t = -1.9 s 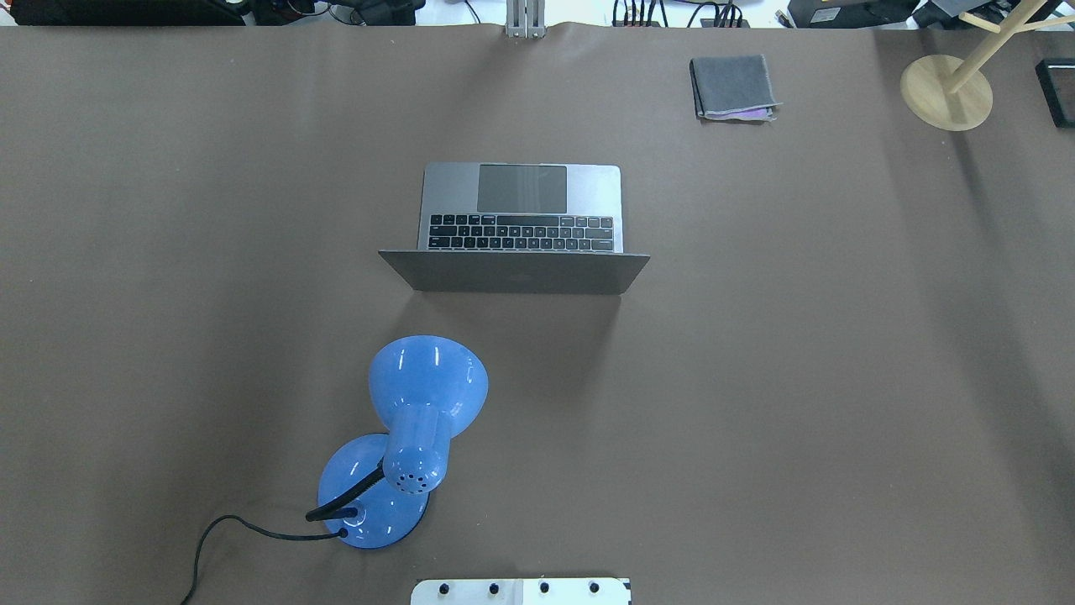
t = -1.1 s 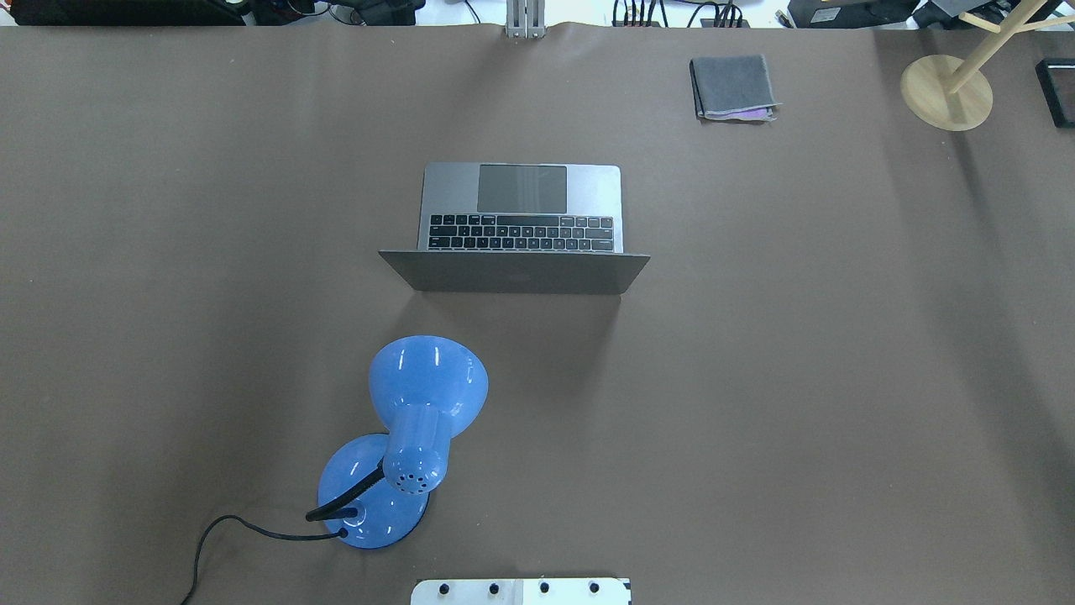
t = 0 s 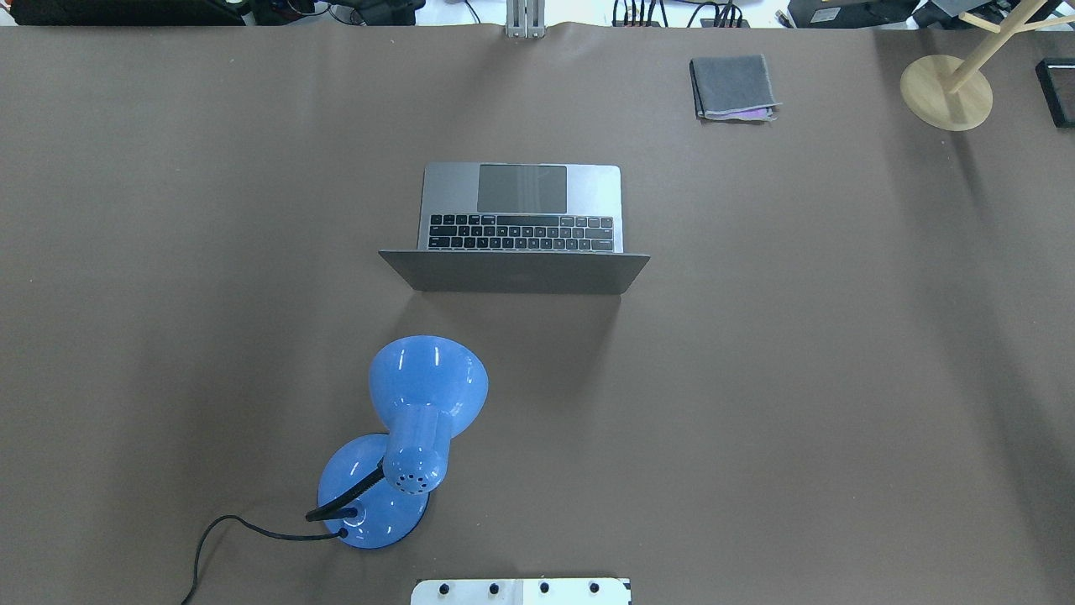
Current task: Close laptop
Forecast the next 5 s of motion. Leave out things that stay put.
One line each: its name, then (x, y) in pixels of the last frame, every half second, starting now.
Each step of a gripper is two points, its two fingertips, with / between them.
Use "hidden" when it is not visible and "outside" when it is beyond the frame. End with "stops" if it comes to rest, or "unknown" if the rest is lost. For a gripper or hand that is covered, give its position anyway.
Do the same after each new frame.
robot's left gripper: outside outside (8, 175)/(51, 202) (179, 244)/(214, 257) (286, 301)/(299, 303) (356, 332)/(356, 332) (390, 333)/(390, 333) (402, 327)/(402, 327) (408, 321)/(408, 321) (413, 303)/(413, 303) (414, 271)/(414, 271)
robot's right gripper: outside outside (977, 251)/(1026, 245) (898, 283)/(932, 286) (845, 319)/(850, 320) (779, 335)/(779, 335) (691, 326)/(691, 326) (639, 305)/(639, 305) (626, 288)/(626, 288) (624, 276)/(624, 276) (626, 259)/(626, 259)

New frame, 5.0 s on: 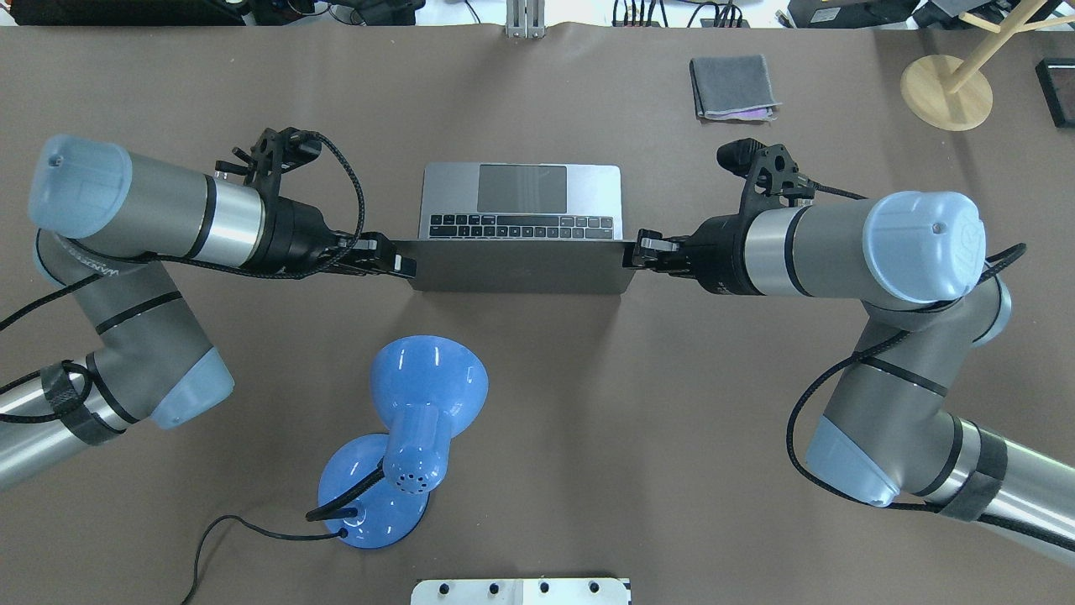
robot's left gripper: (414, 270)/(414, 270) (410, 238)/(410, 238) (414, 209)/(414, 209) (422, 189)/(422, 189) (423, 174)/(423, 174) (413, 168)/(413, 168) (418, 165)/(418, 165) (424, 167)/(425, 167) (362, 169)/(374, 168) (179, 144)/(235, 150) outside/(31, 155)
robot's right gripper: (626, 258)/(626, 258) (625, 232)/(625, 232) (628, 210)/(628, 210) (623, 193)/(623, 193) (612, 177)/(612, 177) (619, 167)/(619, 167) (618, 160)/(618, 160) (649, 162)/(649, 162) (735, 162)/(737, 162) (846, 166)/(887, 163) (1037, 194)/outside

